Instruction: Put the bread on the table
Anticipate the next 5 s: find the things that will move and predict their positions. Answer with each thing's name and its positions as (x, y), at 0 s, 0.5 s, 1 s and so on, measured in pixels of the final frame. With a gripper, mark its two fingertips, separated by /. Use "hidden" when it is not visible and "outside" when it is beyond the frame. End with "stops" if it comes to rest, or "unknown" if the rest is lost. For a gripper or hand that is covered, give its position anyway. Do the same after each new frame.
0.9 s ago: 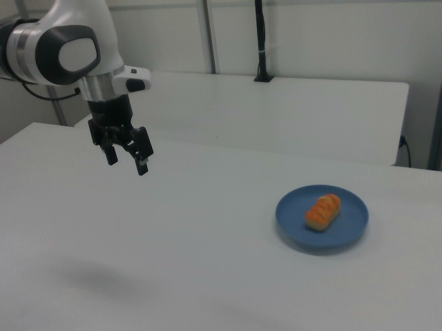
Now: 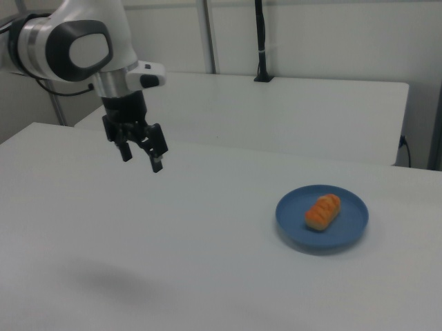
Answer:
small orange bread loaf: (323, 212) (323, 212) (323, 212) (323, 212) (323, 212) (323, 212) (316, 224) (309, 235) (303, 247) (301, 278) (300, 308)
gripper: (172, 170)/(145, 160) (257, 162)/(230, 152) (329, 183)/(302, 170) (346, 207)/(319, 192) (354, 217)/(327, 203) (349, 223)/(331, 213) (347, 208)/(338, 204) (347, 189)/(337, 186) (326, 255)/(312, 250) (316, 301)/(300, 296) (326, 324)/(309, 318)

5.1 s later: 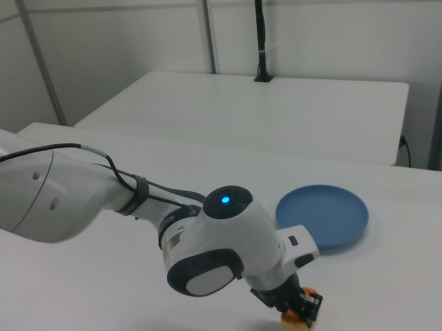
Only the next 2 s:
gripper: (326, 324)/(309, 318) (337, 325)/(295, 314) (330, 293)/(290, 277) (264, 189)/(232, 173) (162, 155)/(134, 143)

